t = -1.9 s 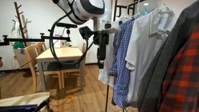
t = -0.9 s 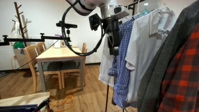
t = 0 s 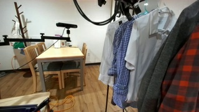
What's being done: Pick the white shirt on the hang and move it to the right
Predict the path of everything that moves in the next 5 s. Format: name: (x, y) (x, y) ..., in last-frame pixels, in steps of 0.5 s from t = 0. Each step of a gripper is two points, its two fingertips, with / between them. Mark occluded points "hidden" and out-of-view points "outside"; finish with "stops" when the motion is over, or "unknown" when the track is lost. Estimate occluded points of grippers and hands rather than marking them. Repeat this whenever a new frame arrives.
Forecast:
white short-sleeved shirt on hanger: (151, 58) (151, 58) (151, 58) (151, 58) (155, 58) (162, 60) (167, 61) (166, 60) (162, 59) (158, 59) (153, 58)
gripper: (139, 14)/(131, 20) outside/(141, 4) outside (171, 0)/(158, 4) (173, 1)/(160, 4) (177, 0)/(163, 4) (180, 2)/(167, 5) (183, 4)/(169, 6) (172, 6)/(160, 6) (178, 0)/(163, 2) outside/(164, 1)

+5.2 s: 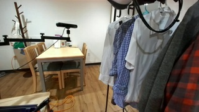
white short-sleeved shirt on hanger: (152, 58) (151, 57) (150, 56) (146, 61) (142, 66) (138, 74) (133, 87) (128, 100) (129, 102) (136, 97) (144, 93)
gripper: (177, 1)/(165, 3) (173, 7)/(170, 7) (175, 5)/(173, 5) outside (172, 0)/(170, 1) (170, 22)/(168, 22) (172, 48)/(171, 47) (162, 74)/(162, 73) (160, 80)/(161, 79) (181, 50)/(181, 49) outside

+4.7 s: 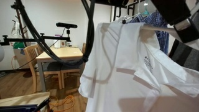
white short-sleeved shirt on hanger: (140, 95) (148, 90) (157, 82) (159, 79) (157, 77) (148, 72) (142, 68) (142, 68) (142, 75) (146, 75) (155, 72)
gripper: (192, 41)/(192, 40) outside outside outside outside (172, 6)/(171, 7) (162, 10)/(161, 10) (164, 10)/(163, 10) (165, 16)/(164, 17) (172, 24)/(171, 25) outside

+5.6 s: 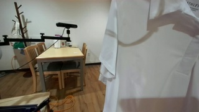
white short-sleeved shirt on hanger: (165, 67) (167, 68) (179, 67) (185, 65) (186, 67) (179, 64) (171, 61) (164, 58) (174, 62) (188, 65) (190, 67)

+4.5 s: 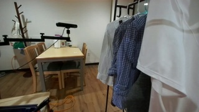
white short-sleeved shirt on hanger: (188, 65) (190, 67) (192, 69) (194, 71) (195, 75) (197, 78) (198, 81) hidden hidden hidden hidden

